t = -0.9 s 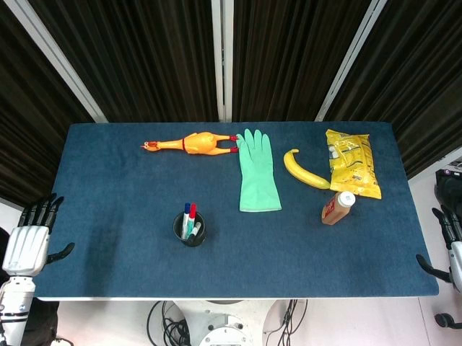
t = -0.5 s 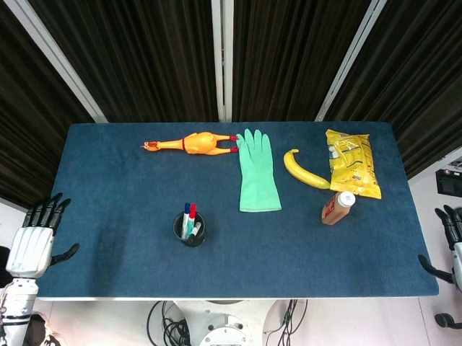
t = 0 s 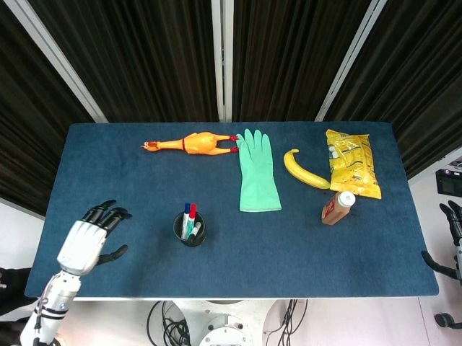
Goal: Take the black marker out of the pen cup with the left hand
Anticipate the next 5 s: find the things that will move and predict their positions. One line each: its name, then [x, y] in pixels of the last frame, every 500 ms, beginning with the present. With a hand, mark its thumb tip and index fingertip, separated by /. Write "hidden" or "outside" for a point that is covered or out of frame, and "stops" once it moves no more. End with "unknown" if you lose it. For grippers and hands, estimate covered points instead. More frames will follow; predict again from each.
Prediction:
black marker: [194, 232] [194, 232] [194, 232] [194, 232] [194, 232] [194, 232] [194, 232] [195, 231] [188, 225] [153, 203] [142, 199]
left robot hand: [126, 247]/[131, 216] [170, 253]/[175, 226] [184, 242]/[192, 225] [189, 238]/[197, 227] [191, 238]/[198, 227] [192, 237]/[198, 227] [192, 238]/[197, 228] [193, 238]/[195, 228] [186, 232]/[186, 220] [152, 207]/[151, 200] [143, 200]/[142, 192]
right robot hand: [423, 252]/[440, 205] [433, 252]/[453, 203] [433, 253]/[452, 205] [432, 254]/[449, 206] stops

